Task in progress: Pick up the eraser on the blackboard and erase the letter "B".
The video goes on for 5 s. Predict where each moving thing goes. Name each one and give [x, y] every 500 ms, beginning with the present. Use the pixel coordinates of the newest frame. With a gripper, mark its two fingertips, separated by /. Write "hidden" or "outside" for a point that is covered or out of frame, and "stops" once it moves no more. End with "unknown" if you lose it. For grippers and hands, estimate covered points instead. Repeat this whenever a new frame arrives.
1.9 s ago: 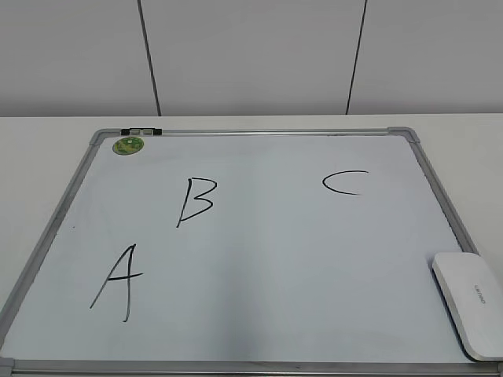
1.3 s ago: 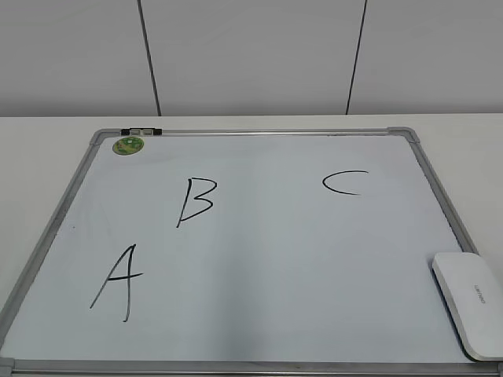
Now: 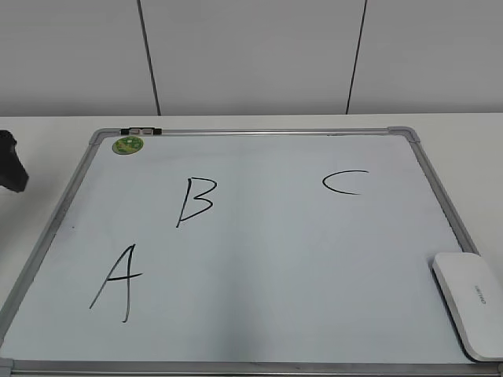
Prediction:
left gripper: [21, 191]/[0, 190] [47, 206]/[8, 205] [56, 208]/[24, 207] [61, 215]/[35, 215] [63, 221]/[46, 222] [59, 221]/[49, 222] stops

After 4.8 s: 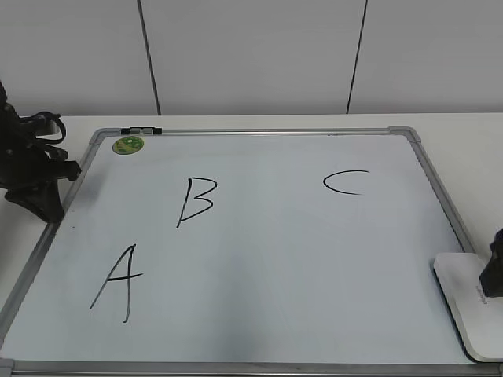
white board eraser: [474, 305] [474, 305] [474, 305] [474, 305] [473, 305] [452, 286] [405, 241] [355, 199] [287, 195] [228, 193] [228, 191]
right gripper: [487, 295]/[501, 287] [464, 303]/[501, 294] [453, 301]/[501, 292] [448, 309]/[501, 297] [448, 310]/[501, 297] [427, 292]/[481, 277] [378, 248]/[432, 231] [327, 207]/[380, 188] [263, 201]/[310, 183] [206, 196]/[248, 181] [208, 197]/[249, 181]

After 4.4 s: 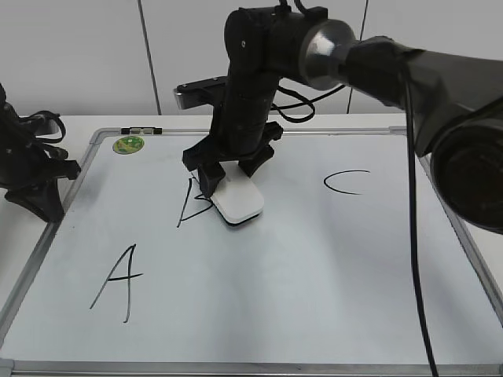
white board eraser: [228, 193] [228, 192] [215, 194] [184, 206] [181, 206] [198, 196] [213, 188] [197, 178] [212, 134] [281, 95] [375, 120]
right gripper: [206, 196]/[248, 181] [208, 197]/[249, 181] [194, 201]/[235, 183] [160, 217]/[204, 195] [158, 216]/[201, 195] [177, 203]/[218, 185] [193, 196]/[232, 177] [174, 187]/[215, 167] [187, 144]/[231, 122] [255, 107]/[302, 85] [345, 130]/[399, 114]

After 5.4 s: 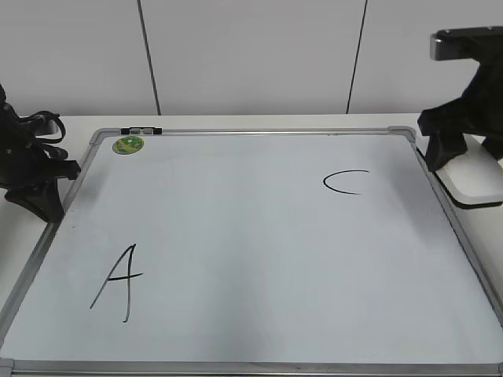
white board eraser: [464, 164] [463, 188] [452, 205] [440, 207] [435, 210] [435, 214] stops
left gripper: [58, 221]/[49, 222] [58, 221]/[49, 222] [58, 221]/[49, 222] [58, 221]/[49, 222] [58, 221]/[49, 222] [58, 221]/[49, 222] [59, 221]/[47, 222] [60, 221]/[46, 222] [64, 202]/[32, 204] [31, 153]/[3, 154] outside
right gripper: [431, 170]/[493, 163] [433, 187]/[490, 183] [425, 205]/[478, 201] [415, 207]/[466, 204] [410, 209]/[462, 206] [411, 207]/[464, 204] [415, 190]/[468, 188] [419, 173]/[473, 172] [438, 165]/[484, 164] [482, 121]/[501, 120] outside

